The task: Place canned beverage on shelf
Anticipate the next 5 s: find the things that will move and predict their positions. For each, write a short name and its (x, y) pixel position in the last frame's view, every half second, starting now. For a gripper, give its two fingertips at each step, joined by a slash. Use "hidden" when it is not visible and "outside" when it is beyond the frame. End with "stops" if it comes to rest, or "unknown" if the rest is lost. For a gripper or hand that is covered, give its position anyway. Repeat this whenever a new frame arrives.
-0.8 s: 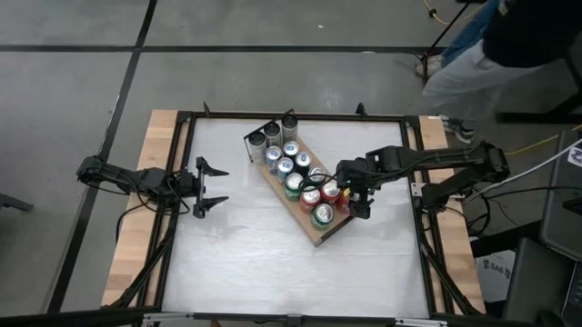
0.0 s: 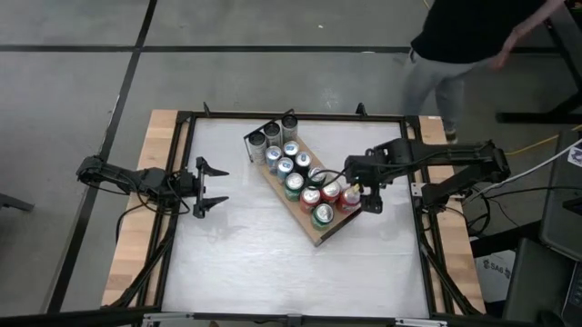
robot's left gripper: (230, 175)/(229, 198) (230, 175)/(229, 198) (229, 173)/(229, 196) (228, 163)/(231, 185) (228, 161)/(232, 183) stops
robot's right gripper: (361, 200)/(363, 179) (369, 185)/(373, 165) (360, 186)/(364, 167) (352, 196)/(354, 178) (356, 191)/(357, 172) (368, 177)/(369, 156) (383, 184)/(384, 164) (380, 191)/(377, 168) (377, 193)/(375, 171) (367, 191)/(367, 170) (364, 185)/(367, 164)

